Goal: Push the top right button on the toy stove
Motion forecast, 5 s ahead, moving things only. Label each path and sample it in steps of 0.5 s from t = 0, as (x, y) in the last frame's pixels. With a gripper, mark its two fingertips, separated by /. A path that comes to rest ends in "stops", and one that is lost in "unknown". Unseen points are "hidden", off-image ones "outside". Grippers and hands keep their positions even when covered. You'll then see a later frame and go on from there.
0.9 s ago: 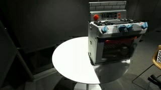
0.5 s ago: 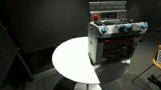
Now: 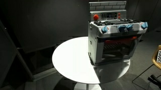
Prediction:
black robot gripper: outside outside outside (132, 6)/(143, 4) (129, 8)/(139, 6) (125, 11)/(135, 9) (122, 13)/(132, 11) (122, 13)/(132, 11) (121, 14)/(131, 12) (120, 15)/(129, 13) (119, 15)/(129, 13)

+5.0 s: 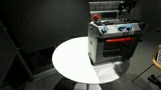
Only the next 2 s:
black robot gripper: (119, 15)/(129, 13) (120, 15)/(130, 13) (125, 15)/(135, 13) (133, 13)/(144, 12) (142, 14)/(152, 13)

